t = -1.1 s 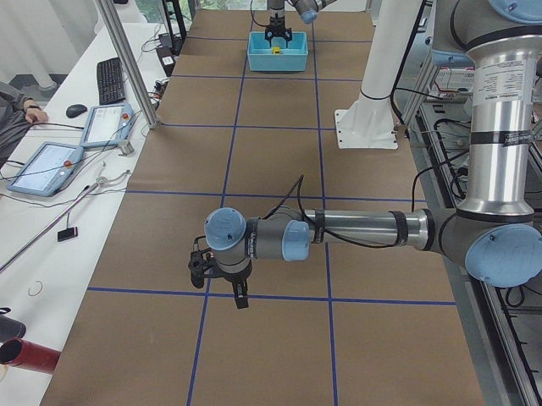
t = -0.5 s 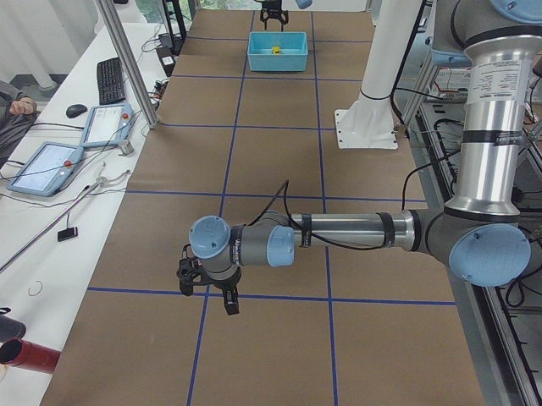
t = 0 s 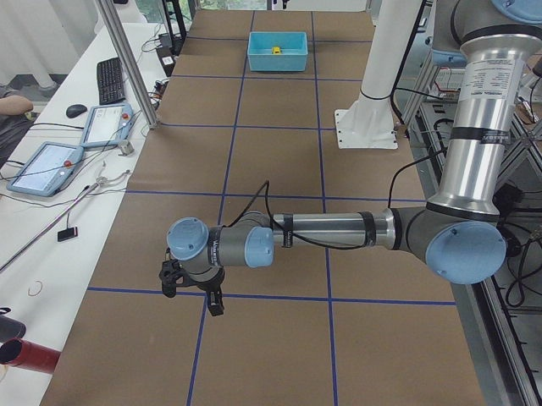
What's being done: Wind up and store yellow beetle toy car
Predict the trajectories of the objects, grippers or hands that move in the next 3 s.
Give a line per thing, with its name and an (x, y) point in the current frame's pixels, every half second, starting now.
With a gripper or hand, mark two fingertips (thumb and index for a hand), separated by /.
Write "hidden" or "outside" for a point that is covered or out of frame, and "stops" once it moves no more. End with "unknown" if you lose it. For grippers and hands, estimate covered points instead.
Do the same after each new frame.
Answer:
human hand: outside outside outside outside (33, 104)/(38, 113) (38, 106)/(43, 115) (44, 108)/(48, 116)
robot's left gripper: (221, 307)/(218, 277) (212, 295)/(211, 266) (210, 291)/(210, 262) (211, 287)/(211, 259) (220, 291)/(219, 261) (225, 302)/(223, 272) (226, 304)/(224, 273)
robot's right gripper: (284, 11)/(275, 6) (280, 9)/(280, 3) (274, 9)/(280, 2) (274, 9)/(279, 2) (271, 9)/(274, 2) (267, 8)/(269, 1) (263, 8)/(266, 1)

